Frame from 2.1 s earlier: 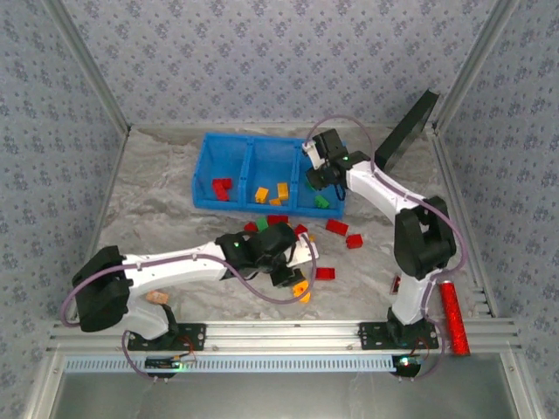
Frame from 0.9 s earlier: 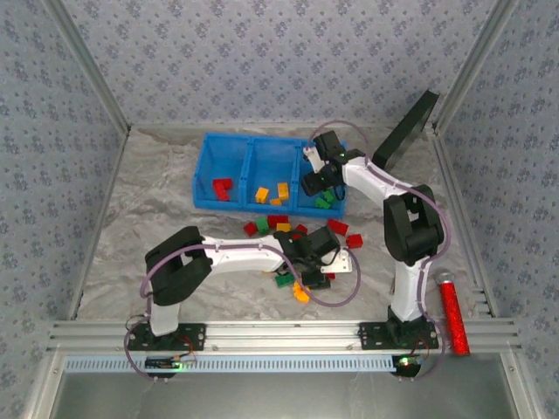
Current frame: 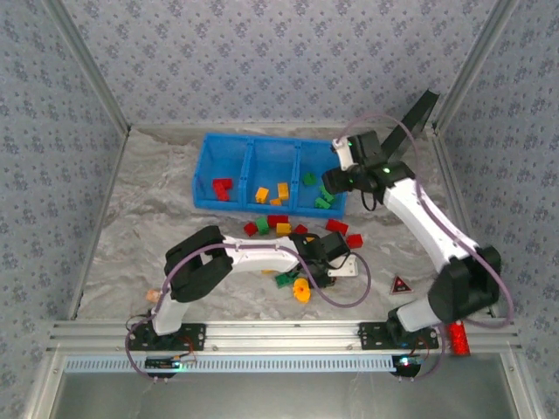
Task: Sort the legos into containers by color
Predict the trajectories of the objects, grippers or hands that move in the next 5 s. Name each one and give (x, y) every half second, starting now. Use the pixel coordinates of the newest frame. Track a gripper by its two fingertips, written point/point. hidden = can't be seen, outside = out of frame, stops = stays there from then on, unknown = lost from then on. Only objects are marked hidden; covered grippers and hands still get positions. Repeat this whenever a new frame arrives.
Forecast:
robot's left gripper: (328, 273)/(329, 280) (323, 262)/(324, 270) (272, 172)/(279, 178) (224, 153)/(231, 154) (223, 164)/(230, 165) (225, 175)/(232, 175) (223, 179)/(234, 179) (219, 168)/(233, 168) (197, 155)/(216, 154) (187, 195)/(207, 194) (185, 209)/(205, 208)
robot's right gripper: (329, 179)/(349, 172) (365, 186)/(395, 183) (328, 255)/(350, 252) (304, 280)/(326, 274) (300, 290)/(323, 284) (294, 290)/(317, 282) (291, 292)/(313, 284) (296, 285)/(307, 281) (281, 216)/(292, 211) (260, 190)/(270, 186) (258, 175)/(270, 171)

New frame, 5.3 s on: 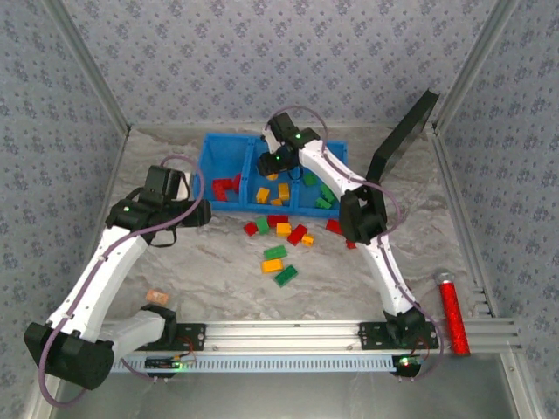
blue three-compartment bin: (270, 175) (273, 175) (286, 172) stops
narrow green brick: (327, 192) (330, 192) (340, 191) stops
long red brick: (237, 182) (240, 182) (250, 177) stops
small red brick: (354, 241) (354, 241) (354, 241) (354, 241) (354, 241) hidden hidden hidden hidden hidden (325, 222)
robot's left gripper: (184, 212)/(205, 211) (184, 217)/(206, 216) (200, 222)/(222, 223) (286, 227)/(301, 245) (343, 234)/(348, 258) (357, 236)/(360, 259) (357, 236)/(360, 258) (361, 232)/(364, 250) (352, 226)/(358, 242) (348, 232)/(352, 241) (325, 225)/(330, 233)
robot's right gripper: (263, 171)/(275, 168) (264, 164)/(279, 161) (276, 150)/(292, 148) (279, 148)/(296, 145) (324, 140)/(346, 137) (362, 180)/(388, 179) (359, 225)/(380, 223) (362, 235)/(382, 234) (361, 236)/(382, 235) (363, 227)/(385, 226) (359, 220)/(380, 220)

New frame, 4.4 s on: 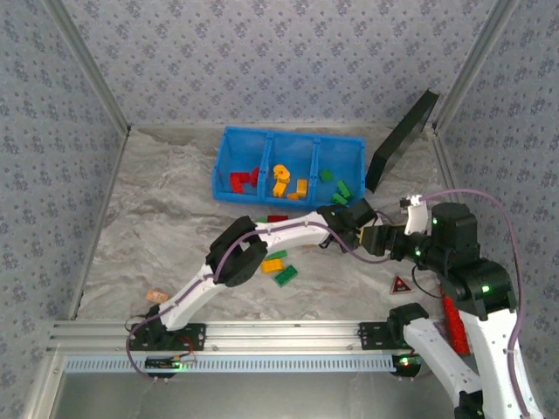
small red brick: hidden (335, 234) (286, 175) hidden hidden (249, 187) (251, 189) (251, 189) (251, 189) hidden hidden
dark green brick: (286, 276) (286, 276) (286, 276) (286, 276) (286, 276) (286, 276) (286, 276) (286, 276) (292, 275) (319, 255) hidden
robot's left gripper: (351, 231)/(354, 240) (329, 232)/(333, 240) (283, 179)/(290, 185) (242, 167)/(251, 168) (234, 175)/(243, 177) (233, 175)/(248, 178) (233, 165)/(249, 167) (218, 159)/(236, 162) (216, 169)/(235, 172) (235, 212)/(252, 219) (254, 234)/(270, 243)
robot's right gripper: (362, 230)/(383, 229) (362, 218)/(383, 217) (347, 238)/(365, 242) (322, 263)/(341, 269) (295, 267)/(315, 276) (283, 266)/(303, 279) (279, 267)/(298, 281) (283, 265)/(298, 278) (287, 270)/(295, 276) (315, 251)/(323, 255) (347, 206)/(357, 207)

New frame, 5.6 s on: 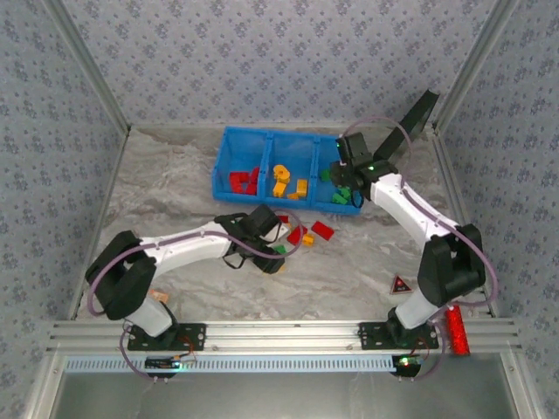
dark green brick: hidden hidden (330, 177) (328, 177) (328, 183) stops
robot's left gripper: (261, 250)/(277, 263) (264, 243)/(280, 258) (262, 249)/(278, 265) (262, 257)/(277, 273) (264, 260)/(279, 277) (267, 266)/(279, 280) (273, 272)/(278, 278) (270, 253)/(277, 258) (272, 174)/(280, 178) (280, 157)/(287, 161) (282, 172)/(288, 175)
robot's right gripper: (339, 172)/(347, 172) (329, 173)/(337, 172) (329, 172)/(337, 171) (329, 169)/(339, 168) (327, 171)/(341, 170) (330, 170)/(345, 169) (337, 175)/(353, 174) (329, 203)/(346, 201) (297, 241)/(309, 224) (287, 263)/(290, 241) (282, 270)/(282, 249)

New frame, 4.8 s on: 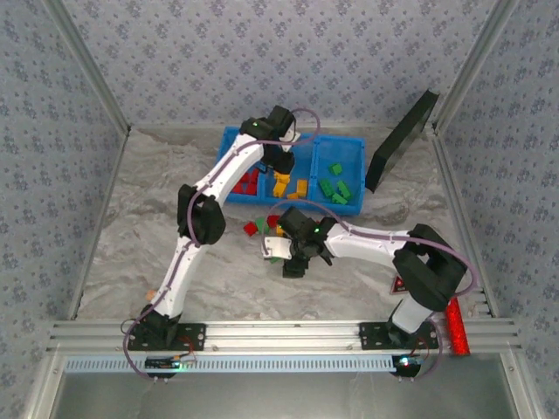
bright green brick: (278, 253) (278, 253) (277, 253) (276, 253) (276, 253) hidden hidden hidden hidden hidden (337, 186)
robot's left gripper: (279, 166)/(286, 169) (287, 179)/(293, 182) (287, 183)/(299, 188) (289, 174)/(303, 180) (286, 165)/(302, 171) (263, 170)/(281, 177) (233, 199)/(252, 208) (230, 216)/(248, 224) (236, 220)/(254, 229) (236, 226)/(253, 236) (239, 226)/(255, 236)
robot's right gripper: (285, 270)/(286, 248) (280, 268)/(279, 247) (278, 268)/(276, 247) (274, 265)/(271, 244) (274, 266)/(272, 252) (284, 262)/(284, 254) (320, 217)/(325, 210) (335, 181)/(342, 177) (333, 168)/(340, 165) (332, 171)/(343, 166) (332, 172)/(345, 166)

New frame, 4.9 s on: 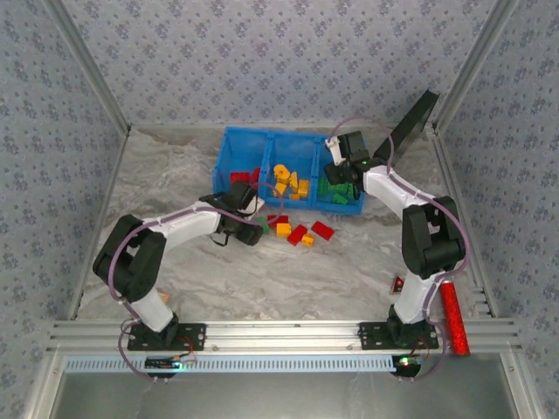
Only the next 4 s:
robot's left gripper: (238, 226)/(255, 236) (241, 228)/(257, 238) (244, 227)/(258, 236) (248, 228)/(255, 232) (245, 232)/(252, 237) (229, 177)/(238, 180) (232, 184)/(242, 186) (231, 181)/(247, 184) (228, 167)/(246, 171)
robot's right gripper: (332, 171)/(345, 166) (335, 165)/(349, 160) (336, 171)/(351, 166) (338, 171)/(354, 166) (325, 174)/(346, 168) (296, 213)/(317, 208) (269, 231)/(289, 224) (259, 239)/(278, 230) (261, 236)/(278, 227)

